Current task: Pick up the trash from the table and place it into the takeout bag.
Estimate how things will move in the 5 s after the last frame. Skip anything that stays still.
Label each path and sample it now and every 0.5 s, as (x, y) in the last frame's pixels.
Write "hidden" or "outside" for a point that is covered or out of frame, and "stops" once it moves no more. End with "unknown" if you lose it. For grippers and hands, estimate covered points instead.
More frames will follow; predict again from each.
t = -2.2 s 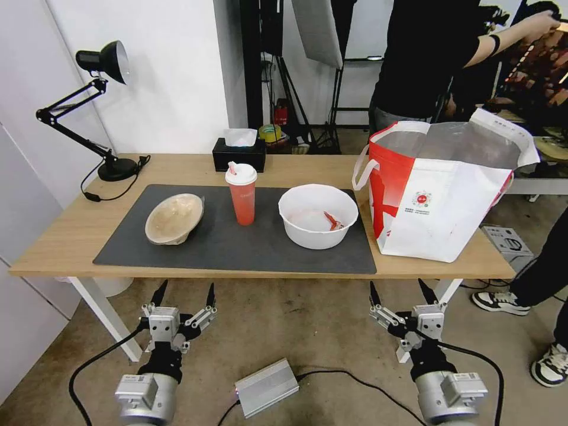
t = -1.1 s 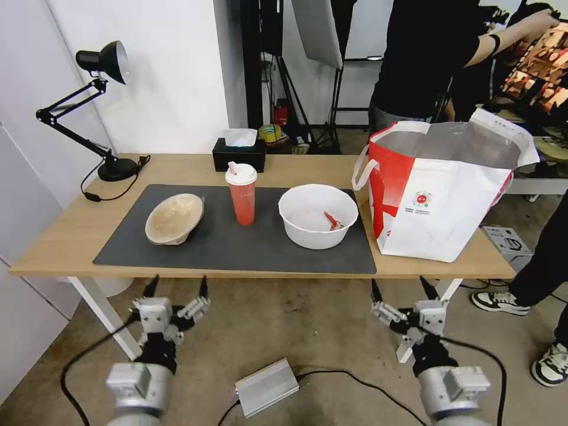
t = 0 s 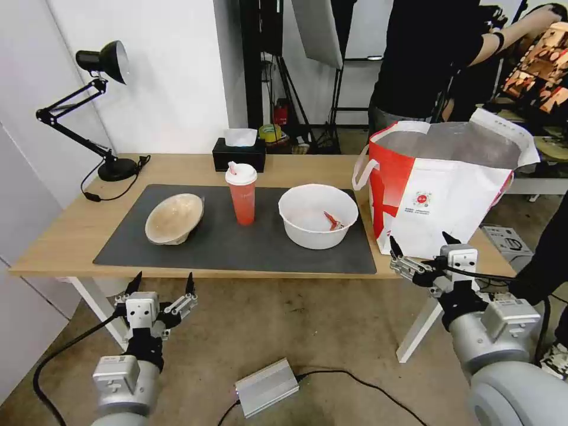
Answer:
robot's right gripper: (423, 244) (400, 223) (364, 207) (330, 197) (325, 196) (322, 203) (315, 201) (307, 202) (302, 210) (300, 215) (300, 217)

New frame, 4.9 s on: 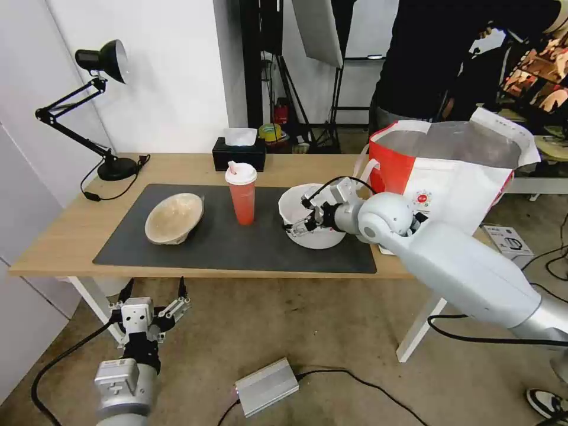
robot's right gripper: (300, 217) (300, 219) (300, 221) (301, 222) (297, 222) (294, 223) (292, 226) (294, 226) (297, 228) (301, 224) (296, 217)

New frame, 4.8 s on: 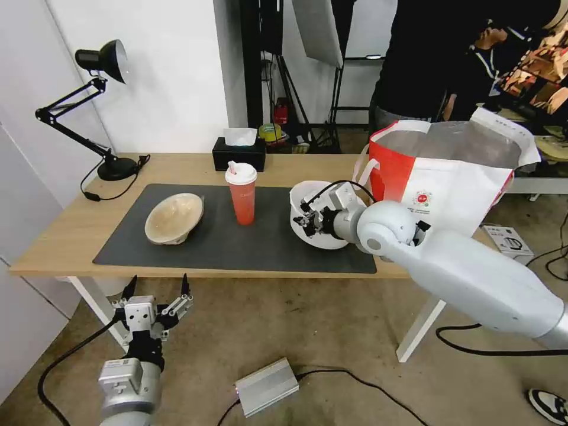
white plastic bowl: (328, 214) (315, 208) (306, 198) (309, 173) (318, 140) (331, 106) (367, 92) (409, 100) (439, 113) (447, 132) (445, 138)
robot's right gripper: (299, 220) (288, 215) (276, 213) (275, 194) (284, 153) (303, 119) (341, 101) (381, 110) (412, 123) (420, 139) (417, 145)

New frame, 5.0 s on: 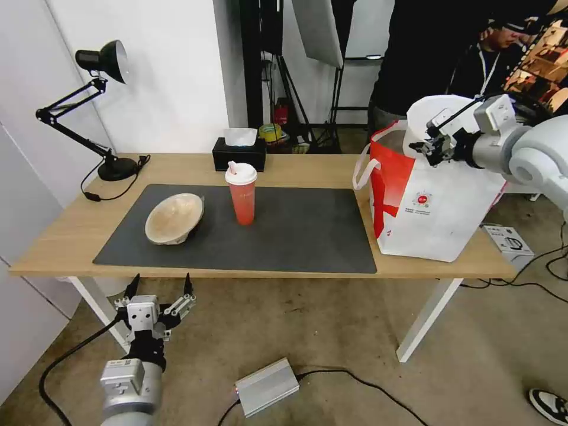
robot's left gripper: (162, 284) (164, 284) (164, 285) (165, 285) (165, 284) (163, 284) (162, 285) (157, 288) (151, 291) (155, 290) (161, 288)
robot's right gripper: (417, 145) (414, 153) (414, 158) (417, 155) (418, 130) (397, 77) (407, 59) (445, 84) (423, 157) (431, 200) (430, 228)

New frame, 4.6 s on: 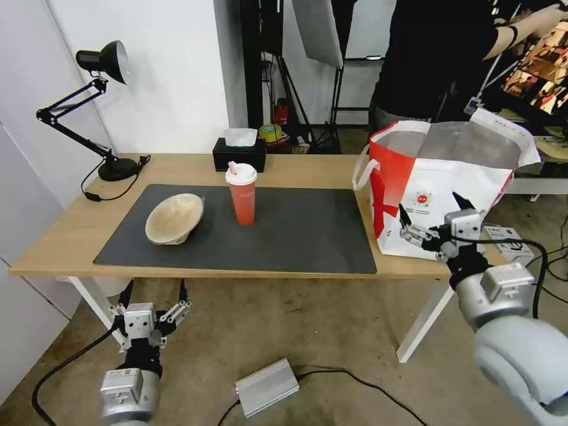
robot's left gripper: (156, 290) (161, 287) (161, 286) (161, 287) (161, 287) (162, 287) (162, 289) (164, 285) stops
robot's right gripper: (432, 207) (430, 229) (414, 260) (402, 280) (401, 285) (402, 289) (401, 292) (373, 268) (323, 238) (299, 229) (287, 206)

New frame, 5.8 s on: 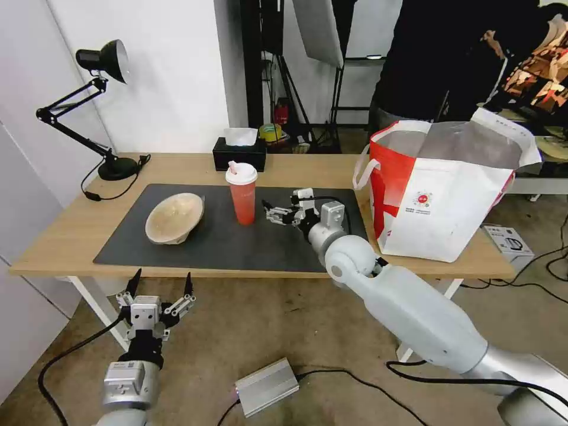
robot's right gripper: (282, 202) (274, 203) (269, 205) (261, 207) (259, 206) (257, 205) (252, 204) (250, 199) stops

